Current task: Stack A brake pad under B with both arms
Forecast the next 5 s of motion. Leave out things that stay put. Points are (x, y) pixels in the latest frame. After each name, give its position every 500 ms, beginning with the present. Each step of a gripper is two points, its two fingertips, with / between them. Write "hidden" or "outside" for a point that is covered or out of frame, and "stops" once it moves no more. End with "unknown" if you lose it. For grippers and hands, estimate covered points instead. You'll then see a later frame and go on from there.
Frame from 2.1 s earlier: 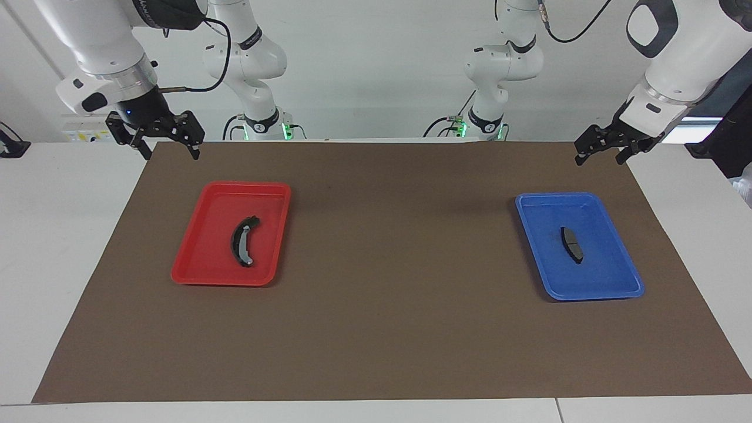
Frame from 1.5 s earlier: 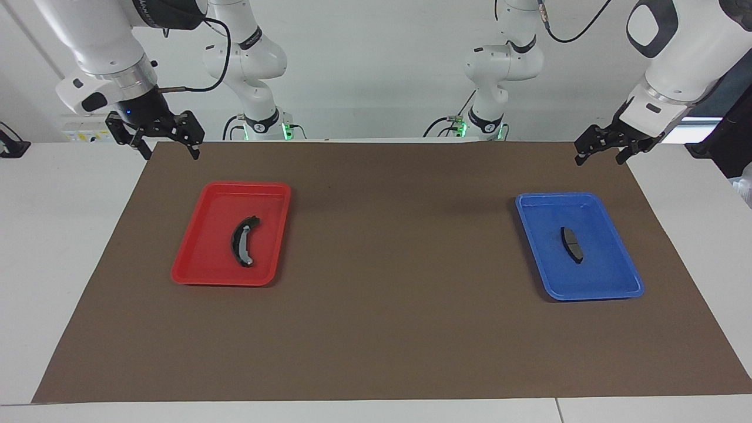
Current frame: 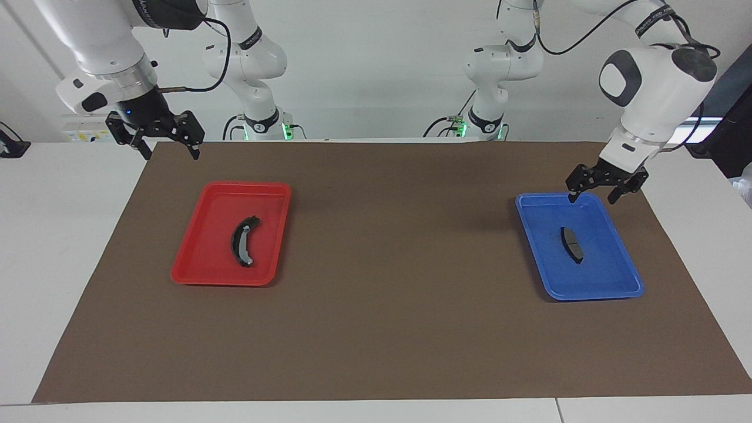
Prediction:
small dark brake pad: (571, 244) (571, 244) (571, 244) (571, 245) (575, 245) (580, 241) (505, 241) (434, 246) (414, 253) stops
robot's left gripper: (575, 202)/(611, 202) (572, 233)/(604, 232) (564, 241)/(593, 239) (564, 242)/(588, 240) (569, 243)/(582, 242) (575, 237)/(589, 236) (490, 236)/(504, 236) (421, 246)/(434, 245) (406, 252)/(420, 251) (419, 250)/(451, 247) (519, 223)/(554, 221)
robot's right gripper: (149, 156)/(194, 156) (149, 156)/(194, 156) (149, 156)/(194, 156) (149, 156)/(194, 156) (149, 156)/(194, 156) (149, 156)/(194, 156) (149, 156)/(194, 156) (149, 156)/(194, 156) (149, 156)/(194, 156) (149, 156)/(194, 156) (174, 182)/(216, 180)

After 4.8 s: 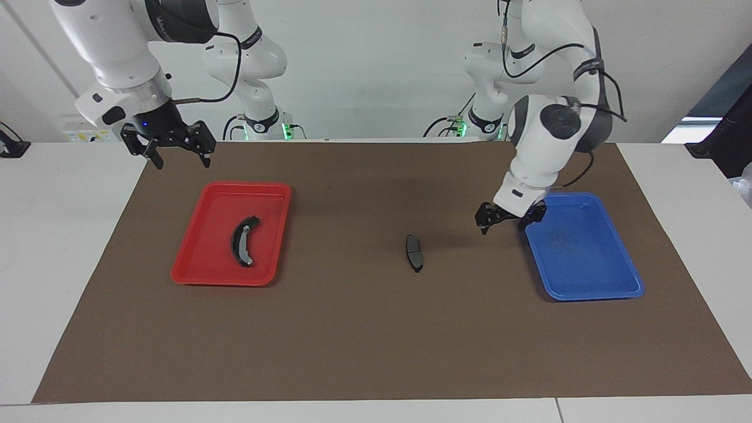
long curved brake shoe: (243, 241) (243, 241) (243, 241) (243, 241) (243, 241) (243, 240) (258, 236) (341, 232) (396, 247) (415, 249) (416, 253)
robot's left gripper: (484, 232)/(518, 229) (560, 195)/(596, 194) (585, 161)/(625, 159) (588, 159)/(625, 156) stops
robot's right gripper: (160, 164)/(204, 163) (206, 221)/(242, 219) (226, 236)/(256, 234) (229, 238)/(254, 236) (228, 240)/(252, 239) (230, 241)/(248, 240) (235, 235)/(249, 234) (324, 228)/(340, 225) (389, 252)/(403, 248) (403, 252)/(417, 248) (403, 257)/(416, 253)

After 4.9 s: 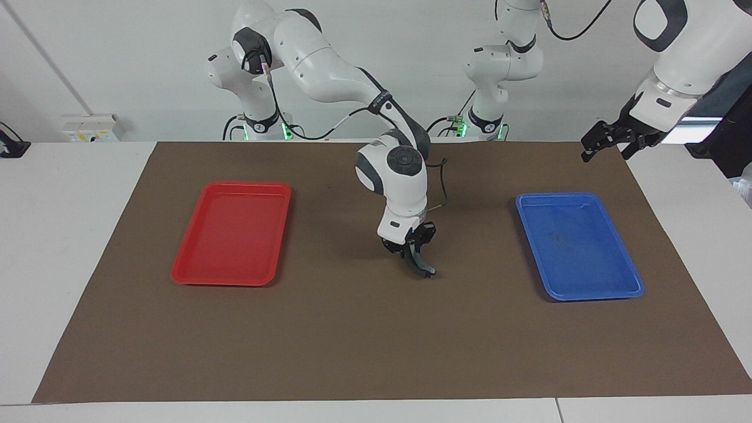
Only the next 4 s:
robot's right gripper: (403, 257)/(416, 253) (402, 256)/(416, 253) (398, 254)/(412, 251) (397, 253)/(413, 250) (359, 245)/(394, 241) (198, 196)/(240, 200) (129, 154)/(171, 157) (139, 147)/(182, 148) (135, 145)/(178, 147)

